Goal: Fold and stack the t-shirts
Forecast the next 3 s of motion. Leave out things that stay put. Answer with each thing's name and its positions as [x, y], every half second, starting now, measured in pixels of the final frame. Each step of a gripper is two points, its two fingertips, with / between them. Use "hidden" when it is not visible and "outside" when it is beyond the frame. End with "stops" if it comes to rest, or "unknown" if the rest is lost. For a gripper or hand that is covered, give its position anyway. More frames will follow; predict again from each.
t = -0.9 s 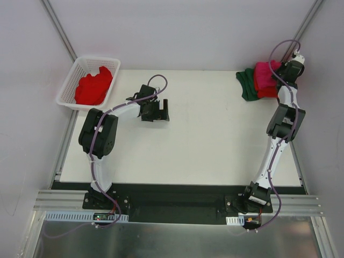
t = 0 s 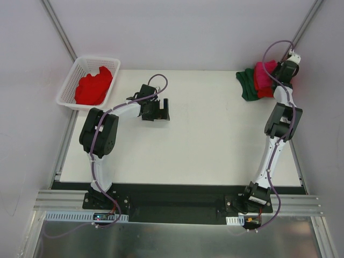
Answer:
robot's left gripper: [154, 119]/[170, 119] [153, 121]/[168, 120] [148, 115]/[165, 116] [140, 115]/[157, 116] [132, 126]/[150, 126] [128, 131]/[147, 130] [125, 131]/[144, 129]
robot's right gripper: [274, 72]/[274, 72] [273, 56]/[283, 61] [279, 41]/[293, 50] [236, 81]/[252, 88] [231, 122]/[249, 126] [231, 135]/[249, 139] [230, 137]/[248, 141]

